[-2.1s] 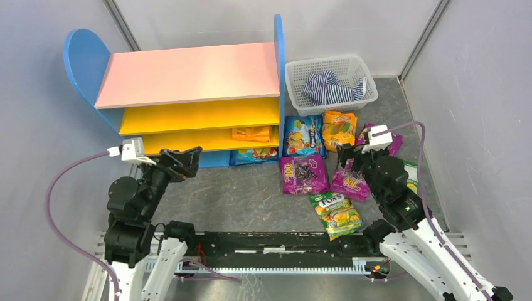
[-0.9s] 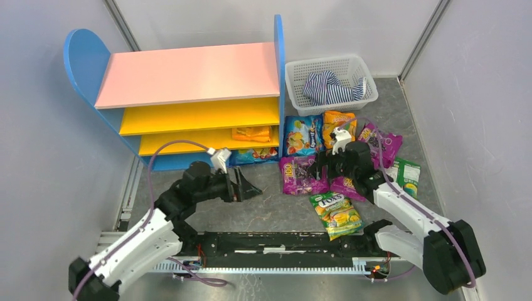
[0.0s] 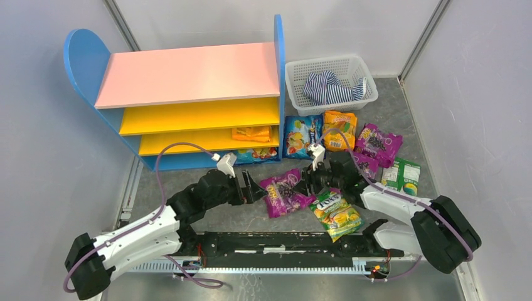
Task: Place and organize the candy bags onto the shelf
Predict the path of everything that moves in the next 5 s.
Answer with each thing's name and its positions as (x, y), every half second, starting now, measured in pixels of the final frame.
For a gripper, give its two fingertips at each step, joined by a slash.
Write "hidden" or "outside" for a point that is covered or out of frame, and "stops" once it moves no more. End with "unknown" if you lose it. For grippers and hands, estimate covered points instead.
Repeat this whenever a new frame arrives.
purple candy bag: (287, 193) (277, 202) (278, 202) (278, 201) (277, 198) (277, 196) (277, 194) (265, 183) (248, 147) (243, 122) (248, 111)
robot's left gripper: (250, 194)/(266, 192) (245, 200)/(263, 195) (252, 213)/(265, 204) (261, 212)/(272, 204) (260, 202)/(270, 194) (259, 203)/(271, 193) (270, 199)/(272, 197) (261, 189)/(262, 188) (240, 147)/(241, 146) (240, 122)/(241, 120) (247, 110)/(248, 107)
robot's right gripper: (293, 189)/(299, 182) (282, 196)/(290, 185) (283, 198)/(292, 189) (283, 197)/(292, 190) (285, 195)/(292, 191) (287, 193)/(292, 191) (286, 192)/(292, 189) (289, 175)/(306, 163) (306, 160)/(326, 148) (308, 160)/(329, 148) (300, 161)/(320, 148)

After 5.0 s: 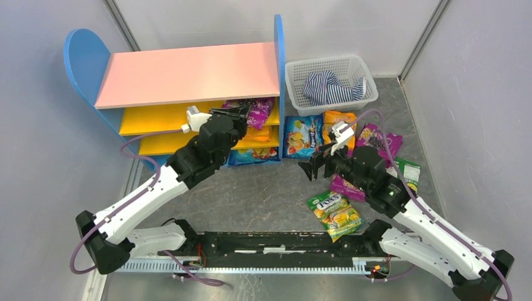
purple candy bag: (352, 180) (352, 180) (352, 180) (352, 180) (352, 180) (352, 180) (352, 180) (350, 179) (338, 177) (332, 176) (332, 175)
robot's left gripper: (248, 110)/(248, 105) (235, 139)/(238, 117) (201, 156)/(214, 145) (193, 171)/(210, 163) (193, 172)/(211, 165) (199, 172)/(220, 167) (213, 173)/(235, 172) (211, 178)/(232, 177) stops
robot's right gripper: (299, 162)/(318, 148) (271, 151)/(283, 134) (244, 144)/(256, 124) (262, 114)/(264, 112) (258, 113)/(260, 111) (291, 147)/(310, 131) (332, 163)/(356, 159) (329, 166)/(350, 164) (299, 177)/(318, 167) (308, 210)/(326, 195) (317, 221)/(331, 205)

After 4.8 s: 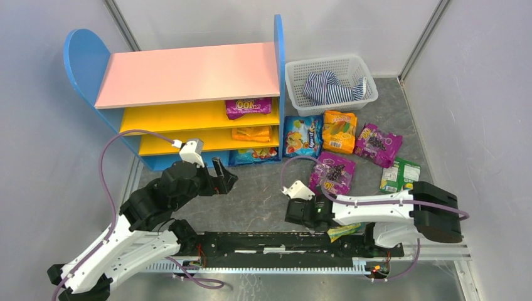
green and yellow Fox's candy bag: (336, 217) (337, 217) (321, 212) (290, 209) (273, 206) (272, 203) (268, 189) (252, 151) (244, 89) (245, 63) (247, 71)
purple candy bag: (332, 175) (333, 175) (328, 175) (323, 176) stops
robot's left gripper: (214, 178)/(236, 177) (213, 177)/(234, 176) (217, 177)/(238, 176) (233, 190)/(252, 185) (254, 205)/(268, 197) (265, 201)/(271, 195) (268, 188)/(268, 188) (246, 146)/(246, 146) (226, 65)/(226, 65) (245, 55)/(245, 55) (247, 75)/(251, 71)
robot's right gripper: (315, 220)/(331, 203) (323, 216)/(331, 207) (315, 209)/(315, 209) (272, 213)/(272, 213) (268, 212)/(268, 212) (271, 208)/(271, 208) (273, 210)/(277, 194) (294, 194)/(310, 170) stops

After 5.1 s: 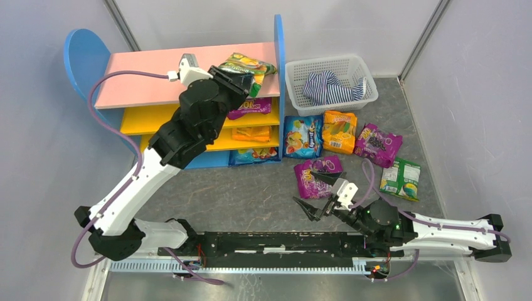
purple candy bag: (321, 177) (321, 177) (321, 177) (321, 177) (321, 177) (321, 177) (321, 177) (321, 178) (305, 196) stops
robot's left gripper: (247, 79)/(250, 74) (253, 75)/(254, 74) (262, 63)/(262, 62) (261, 93)/(276, 78) (228, 99)/(253, 94) (219, 97)/(245, 94) (210, 161)/(228, 169) (237, 189)/(252, 191) (250, 205)/(265, 202) (266, 215)/(280, 211) (282, 214)/(295, 211)
robot's right gripper: (292, 197)/(307, 173) (290, 198)/(305, 174) (291, 197)/(307, 173) (293, 196)/(309, 172) (292, 197)/(307, 173) (293, 192)/(313, 173) (314, 178)/(336, 167) (315, 166)/(335, 159) (289, 180)/(302, 168) (298, 179)/(314, 167) (311, 187)/(323, 182)

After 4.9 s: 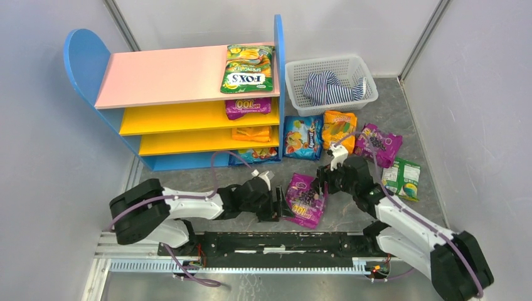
purple candy bag: (305, 200) (297, 197) (297, 195) (298, 194) (300, 191) (302, 189) (299, 192) (296, 192) (296, 193) (294, 193) (289, 192)
robot's left gripper: (279, 219)/(293, 215) (270, 195)/(279, 192) (251, 198)/(267, 192) (247, 202)/(263, 194) (256, 208)/(269, 198) (269, 209)/(282, 199) (273, 201)/(286, 192) (267, 185)/(282, 182) (279, 182)/(283, 182) (278, 186)/(278, 186) (271, 188)/(271, 188)
robot's right gripper: (310, 184)/(323, 179) (308, 190)/(323, 185) (297, 198)/(315, 183) (279, 216)/(292, 198) (286, 209)/(288, 207) (282, 205)/(286, 201) (288, 208)/(305, 190) (288, 208)/(306, 191) (291, 209)/(308, 190) (286, 212)/(300, 191) (271, 212)/(287, 193)

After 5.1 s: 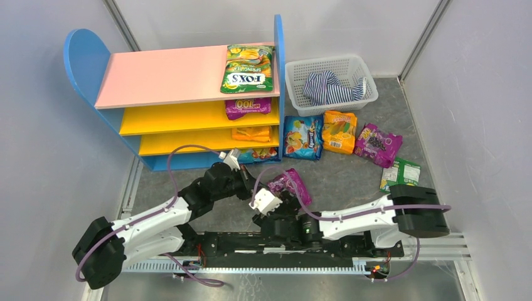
purple candy bag: (288, 191) (287, 191) (285, 185) (278, 183) (247, 164) (215, 146) (193, 130) (195, 118) (196, 110) stops
robot's left gripper: (269, 188)/(269, 188) (269, 187)/(269, 187) (269, 187)/(269, 187) (259, 184)/(265, 179) (189, 162)/(202, 154) (154, 177)/(168, 168) (160, 185)/(175, 176) (187, 192)/(201, 183) (183, 192)/(195, 183) (187, 191)/(200, 182) (209, 186)/(224, 178)
robot's right gripper: (268, 211)/(285, 194) (264, 206)/(283, 192) (270, 197)/(285, 188) (277, 197)/(280, 195) (262, 204)/(263, 199) (209, 165)/(210, 160) (195, 126)/(195, 122) (200, 105)/(200, 94) (204, 126)/(204, 100) (228, 140)/(233, 121) (295, 179)/(307, 164)

